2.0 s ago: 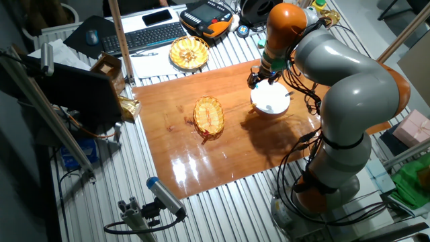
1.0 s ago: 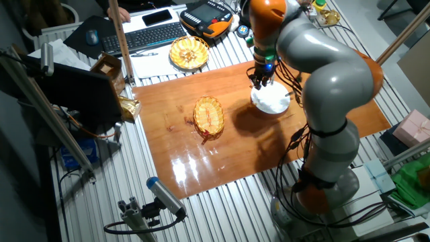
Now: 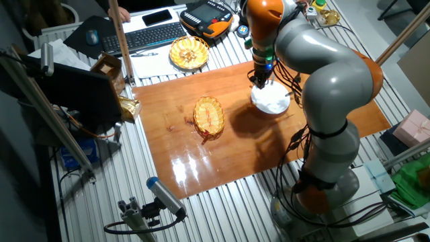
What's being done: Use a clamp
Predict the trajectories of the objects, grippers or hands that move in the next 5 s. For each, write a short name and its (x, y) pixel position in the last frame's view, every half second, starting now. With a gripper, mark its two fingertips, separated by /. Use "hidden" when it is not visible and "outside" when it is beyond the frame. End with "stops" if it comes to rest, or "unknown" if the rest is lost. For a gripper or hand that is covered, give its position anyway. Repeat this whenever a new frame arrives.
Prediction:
gripper: (259, 87)/(259, 87) (260, 87)/(260, 87) (260, 87)/(260, 87) (249, 90)/(254, 87) (242, 98)/(250, 92) (240, 101)/(249, 94) stops

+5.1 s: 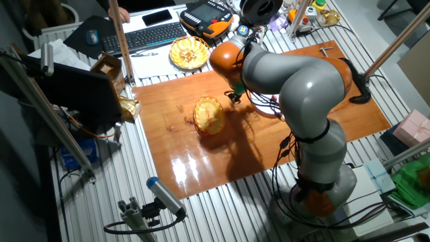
gripper: (237, 101)/(250, 92) (239, 104)/(250, 94) (241, 109)/(252, 100) (243, 110)/(254, 101) (245, 109)/(253, 102) (246, 108)/(252, 103) (248, 107)/(252, 103) (250, 104)/(251, 103) (250, 103)/(251, 102) (248, 102)/(249, 101) (244, 102)/(245, 102)

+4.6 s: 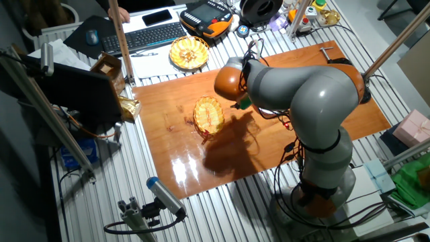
yellow clamp: hidden hidden (245, 105) (245, 105) (244, 106) (241, 107) (235, 108) (229, 110) (225, 112) stops
gripper: (247, 102)/(248, 101) (244, 102)/(244, 102) (243, 102)/(244, 102) (244, 101)/(245, 101) (244, 101)/(245, 101) (242, 101)/(243, 101) (234, 101)/(235, 101) (229, 104)/(229, 104) (226, 106)/(227, 106) stops

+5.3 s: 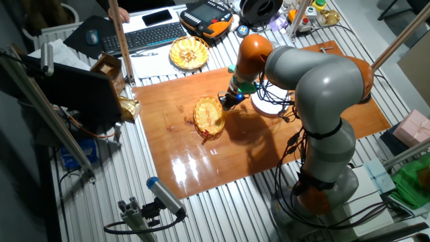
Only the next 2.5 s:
gripper: (225, 109)/(225, 109) (224, 110)/(224, 110) (221, 110)/(226, 109) (222, 108)/(229, 107) (229, 102)/(232, 101) (237, 98)/(237, 98)

